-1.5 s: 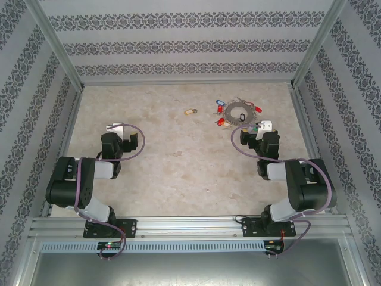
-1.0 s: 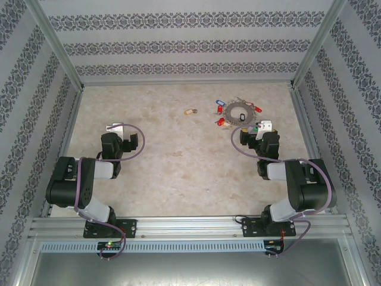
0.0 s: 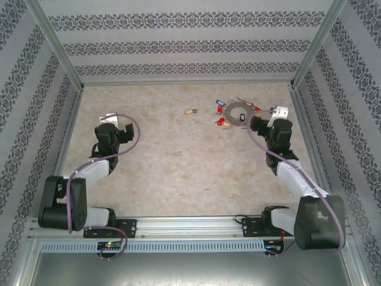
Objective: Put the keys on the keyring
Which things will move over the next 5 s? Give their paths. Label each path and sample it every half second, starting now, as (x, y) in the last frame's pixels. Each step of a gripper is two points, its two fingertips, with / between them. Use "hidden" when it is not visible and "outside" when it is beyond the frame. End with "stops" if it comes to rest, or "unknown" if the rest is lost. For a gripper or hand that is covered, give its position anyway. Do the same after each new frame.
key with yellow tag: (190, 111) (190, 111) (190, 111) (190, 111) hidden hidden (190, 111) (189, 113) (187, 115) hidden (160, 130)
robot's left gripper: (106, 127)/(127, 125) (96, 124)/(117, 116) (117, 131)/(137, 128) (122, 133)/(141, 129) (123, 133)/(142, 130) (124, 134)/(143, 131) stops
robot's right gripper: (258, 116)/(277, 119) (241, 117)/(252, 118) (227, 119)/(237, 120) (194, 104)/(202, 104) (185, 109)/(194, 109) (187, 116)/(194, 116) (185, 99)/(195, 102) (185, 105)/(193, 108) (176, 119)/(185, 120) (160, 132)/(168, 131) (165, 136)/(173, 135)

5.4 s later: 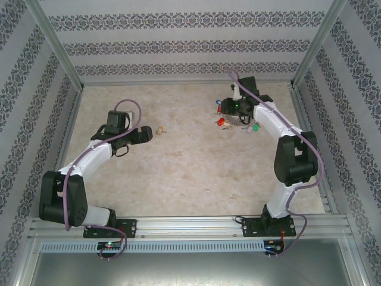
large metal keyring with tagged keys: (239, 114) (239, 114) (236, 118) (231, 125) stops
robot's left gripper: (130, 136)/(149, 133) (140, 136)/(158, 137) (141, 136)/(160, 138) (145, 138)/(164, 140) (149, 139)/(167, 143) (159, 140)/(175, 148) stops
robot's right gripper: (222, 108)/(230, 110) (227, 115)/(237, 115) (220, 125)/(229, 127) (219, 125)/(227, 126) (230, 140)/(235, 136) (233, 137)/(235, 134) (232, 132)/(233, 131) (228, 134)/(230, 132) (228, 136)/(233, 133) (228, 132)/(233, 129) (227, 135)/(232, 132)

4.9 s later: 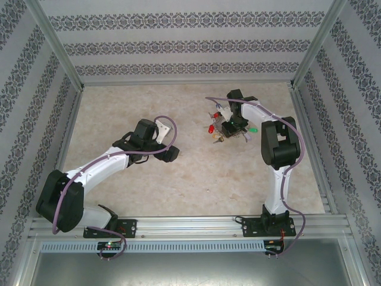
large metal keyring with tagged keys: (231, 125) (231, 125) (231, 125) (231, 125) (231, 125) (231, 125) (231, 125) (224, 130) (216, 137) (207, 144) (205, 147)
robot's left gripper: (160, 141)/(176, 151) (159, 141)/(176, 151) (159, 141)/(176, 151) (160, 141)/(177, 152) (160, 141)/(177, 152) (160, 141)/(177, 152) (160, 141)/(177, 152) (160, 142)/(177, 152) (170, 126)/(186, 139) (177, 118)/(187, 132) (182, 127)/(188, 142)
robot's right gripper: (227, 135)/(232, 132) (227, 136)/(231, 134) (227, 137)/(230, 136) (228, 137)/(232, 136) (231, 137)/(235, 135) (229, 136)/(233, 134) (232, 134)/(235, 132) (234, 134)/(234, 133) (231, 120)/(231, 120) (214, 128)/(214, 128) (202, 132)/(202, 132)

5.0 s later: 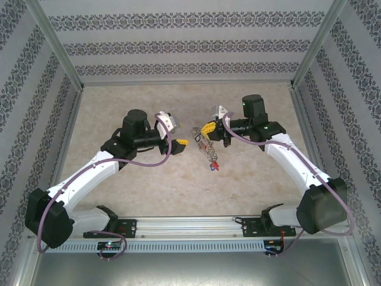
large metal keyring with tagged keys: (205, 147) (191, 150) (190, 151) (189, 152) (189, 153) (191, 156) (194, 160) (192, 160) stops
robot's left gripper: (182, 127)/(189, 142) (187, 130)/(190, 138) (186, 131)/(188, 139) (188, 135)/(188, 136) (188, 137)/(188, 137) (191, 143)/(192, 149) (192, 144)/(193, 150) (188, 144)/(189, 150) (190, 144)/(190, 146) stops
robot's right gripper: (202, 133)/(202, 132) (192, 136)/(192, 136) (190, 133)/(190, 133) (188, 134)/(188, 134) (188, 136)/(188, 135) (190, 146)/(190, 145) (191, 145)/(191, 145) (191, 143)/(191, 143) (190, 143)/(190, 143) (190, 144)/(190, 144) (196, 149)/(197, 143)

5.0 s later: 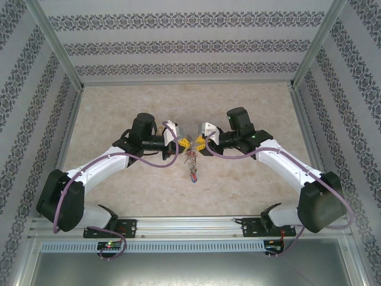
robot's left gripper: (190, 146)/(190, 146) (189, 147)/(189, 147) (190, 147)/(190, 147) (189, 143)/(190, 150) (183, 143)/(184, 151) (184, 144)/(184, 151) (185, 145)/(185, 146) (185, 141)/(186, 150) (181, 143)/(181, 154) (182, 144)/(182, 150) (182, 143)/(182, 149)
robot's right gripper: (196, 149)/(197, 143) (195, 150)/(195, 145) (193, 150)/(193, 145) (192, 147)/(192, 147) (190, 146)/(190, 146) (188, 145)/(188, 144) (186, 145)/(186, 145) stops

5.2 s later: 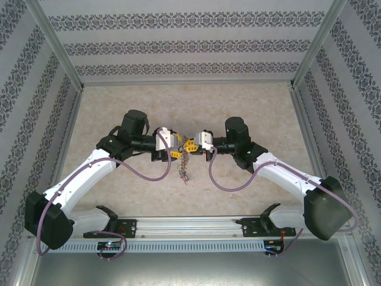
large metal keyring with tagged keys: (184, 159) (181, 161) (183, 159) (185, 160) (184, 163) (183, 167) (183, 170) (185, 174) (186, 175) (186, 175) (182, 173)
robot's left gripper: (182, 142)/(182, 154) (180, 144)/(180, 154) (179, 144)/(179, 151) (182, 146)/(182, 149) (182, 146)/(182, 146) (181, 143)/(181, 143) (179, 144)/(179, 144) (183, 156)/(183, 162) (169, 148)/(172, 153) (152, 146)/(158, 149) (150, 146)/(156, 149)
robot's right gripper: (184, 148)/(184, 147) (184, 148)/(184, 147) (184, 148)/(184, 147) (183, 148)/(183, 148) (183, 146)/(183, 146) (183, 145)/(184, 142) (188, 145)/(188, 141) (206, 143)/(209, 136) (206, 183)/(205, 176) (203, 192)/(200, 182) (197, 185)/(195, 176)

